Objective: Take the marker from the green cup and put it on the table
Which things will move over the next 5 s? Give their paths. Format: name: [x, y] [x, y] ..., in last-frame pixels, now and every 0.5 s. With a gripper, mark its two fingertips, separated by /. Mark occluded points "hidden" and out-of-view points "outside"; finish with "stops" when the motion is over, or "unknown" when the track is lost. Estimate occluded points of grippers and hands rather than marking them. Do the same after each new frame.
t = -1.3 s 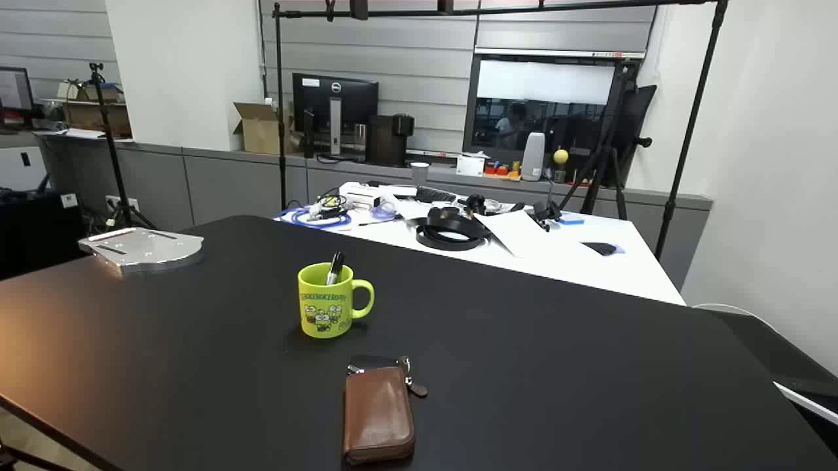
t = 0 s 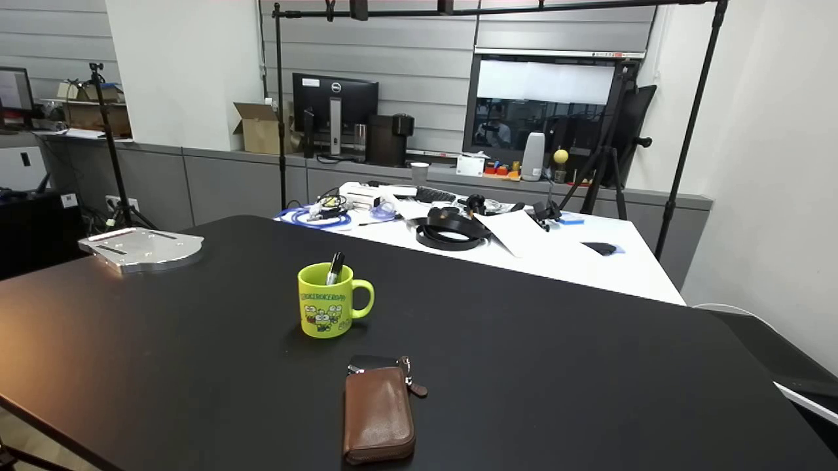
gray marker with black cap: [329, 289] [329, 289] [329, 289] [329, 289] [329, 289] [329, 289] [329, 289] [329, 289] [327, 289] [326, 289] [327, 267]
gripper: [444, 13]/[365, 19] [423, 62]/[351, 60] [408, 113]/[343, 109] [404, 141]/[348, 142] [377, 189]/[328, 189] [367, 197]/[319, 196] [362, 229]/[313, 227] [359, 253]/[310, 249] [343, 263]/[314, 259] [340, 262]/[329, 260] [341, 243]/[330, 242]

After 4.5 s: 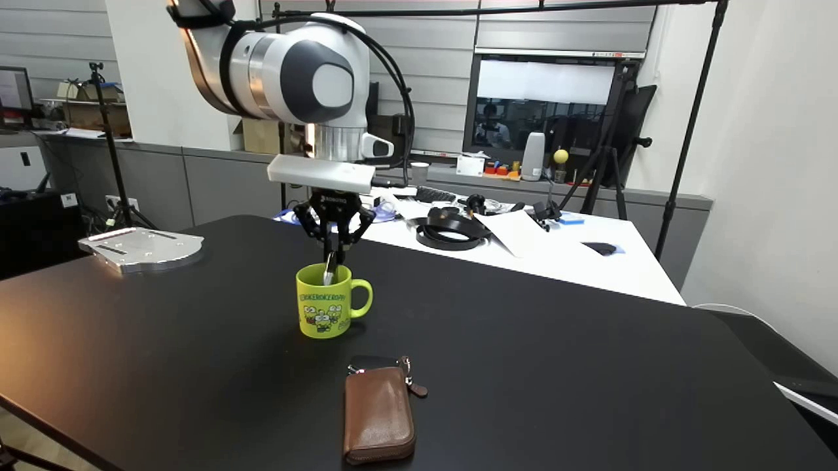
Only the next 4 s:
gray marker with black cap: [326, 289] [327, 265] [332, 231] [360, 234] [375, 253] [383, 278] [385, 298] [389, 315] [392, 324]
gripper: [341, 262]/[330, 260] [341, 241]/[330, 239] [345, 200]/[333, 200] [379, 202]/[367, 200] [397, 227]/[386, 224] [410, 255]/[400, 250] [408, 277]/[398, 272] [407, 285]/[391, 275] [421, 288]/[385, 265]

